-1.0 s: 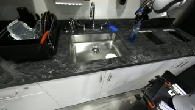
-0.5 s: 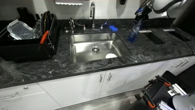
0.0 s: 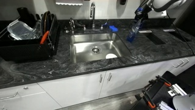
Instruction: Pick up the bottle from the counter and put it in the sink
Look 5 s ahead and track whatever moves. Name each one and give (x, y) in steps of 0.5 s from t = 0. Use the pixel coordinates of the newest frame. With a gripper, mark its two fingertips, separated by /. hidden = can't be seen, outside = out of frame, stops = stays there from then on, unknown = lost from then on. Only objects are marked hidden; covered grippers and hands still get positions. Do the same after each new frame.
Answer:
clear bottle with blue liquid: (134, 31) (135, 31) (134, 31) (126, 29) (120, 32) (117, 35) (117, 39) (120, 43) (119, 44) (119, 45) (118, 45)
black robot gripper: (137, 20)/(142, 21) (139, 18)/(143, 19) (138, 18)/(142, 19) (129, 17)/(133, 18) (122, 21)/(126, 23) (119, 25)/(123, 27) (119, 30)/(123, 31) (120, 34)/(124, 36) (120, 36)/(123, 37) (119, 36)/(123, 38) (118, 37)/(122, 38)

